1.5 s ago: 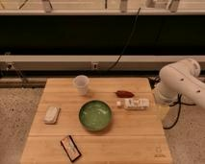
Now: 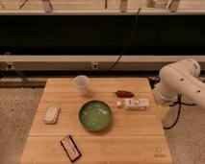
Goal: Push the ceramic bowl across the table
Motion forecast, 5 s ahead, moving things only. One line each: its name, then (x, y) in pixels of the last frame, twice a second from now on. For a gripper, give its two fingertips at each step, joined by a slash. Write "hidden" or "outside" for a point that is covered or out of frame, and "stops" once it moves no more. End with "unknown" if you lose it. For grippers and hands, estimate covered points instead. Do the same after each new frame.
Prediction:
robot's right gripper: (158, 119)/(152, 96) (152, 121)/(145, 98) (146, 122)/(139, 100) (141, 124)/(133, 102) (136, 125)/(129, 104) (134, 127)/(126, 105) (132, 128)/(124, 106) (131, 128)/(123, 107) (130, 129)/(122, 108) (129, 130)/(121, 109) (128, 131)/(120, 110)

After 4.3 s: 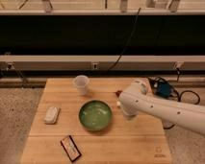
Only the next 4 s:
green ceramic bowl: (95, 116) (95, 116) (95, 116) (95, 116) (95, 116) (95, 116) (94, 115) (87, 113) (81, 111)
robot's right gripper: (129, 130)/(121, 109) (128, 131)/(121, 110) (128, 132)/(120, 111) (128, 131)/(120, 113) (125, 128)/(121, 117) (121, 123)/(120, 121) (113, 123)/(112, 121) (105, 121)/(104, 120) (98, 119)/(98, 117)

